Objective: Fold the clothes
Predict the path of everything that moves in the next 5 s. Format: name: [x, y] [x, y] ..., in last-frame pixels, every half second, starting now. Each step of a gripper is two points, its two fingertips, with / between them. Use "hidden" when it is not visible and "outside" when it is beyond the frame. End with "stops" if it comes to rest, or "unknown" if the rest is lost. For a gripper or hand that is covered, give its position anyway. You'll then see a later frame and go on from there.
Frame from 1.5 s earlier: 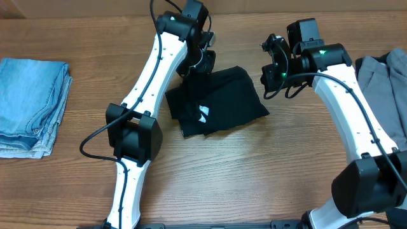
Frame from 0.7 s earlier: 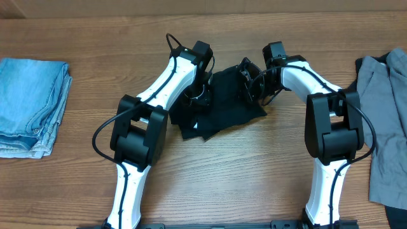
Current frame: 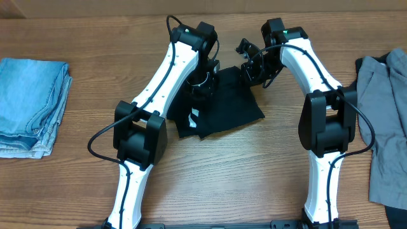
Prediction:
black garment: [215, 103] [214, 103] [213, 104] [212, 104] [211, 104] [211, 104] [211, 104] [211, 104] [213, 103] [216, 102] [213, 85]
robot's left gripper: [206, 102]/[206, 102] [180, 125]/[181, 125] [180, 97]/[180, 97] [182, 109]/[182, 109] [184, 68]/[188, 69] [187, 69]/[188, 69] [153, 72]/[181, 63] [163, 107]/[187, 100] [170, 106]/[195, 102] [180, 101]/[192, 99] [187, 97]/[188, 97]
robot's right gripper: [238, 86]/[238, 86] [239, 86]/[239, 86] [232, 79]/[232, 79] [222, 93]/[222, 93] [229, 94]/[229, 93] [234, 115]/[234, 115] [316, 69]/[342, 77] [335, 70]/[361, 81] [334, 69]/[360, 80] stops

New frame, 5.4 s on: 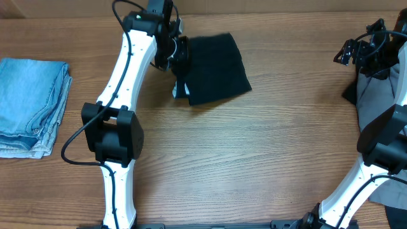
black garment: [209, 69] [123, 73] [38, 78] [23, 87] [20, 93] [18, 98] stops
robot's left gripper: [185, 60]/[187, 60] [59, 29]/[60, 28] outside outside outside outside [24, 113]/[24, 113] [43, 80]/[43, 80] [53, 113]/[53, 113] [35, 80]/[35, 80] [3, 73]/[3, 73]

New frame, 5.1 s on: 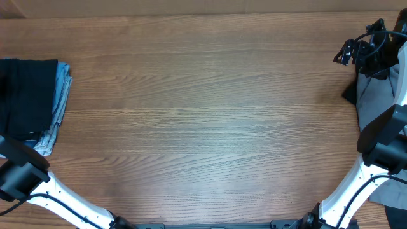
robot's left gripper: [5, 75]/[5, 75] [8, 88]/[8, 88] outside outside [42, 23]/outside stops
robot's right gripper: [335, 61]/[360, 71] [335, 61]/[360, 71] [335, 61]/[360, 71] [335, 61]/[360, 71] [335, 61]/[360, 71] [335, 61]/[360, 71] [289, 47]/[330, 31] outside [292, 166]/[336, 139] [281, 135]/[320, 119] [283, 131]/[317, 124]

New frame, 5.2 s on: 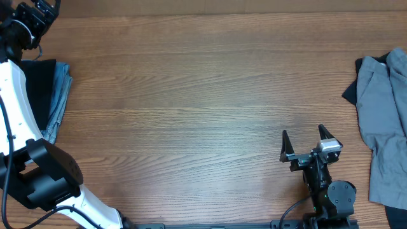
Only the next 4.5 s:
robot's left gripper: [42, 23]/outside [42, 23]/outside [55, 48]/[80, 20] [94, 124]/[125, 108] [105, 129]/[133, 122] [105, 135]/[140, 135] stops

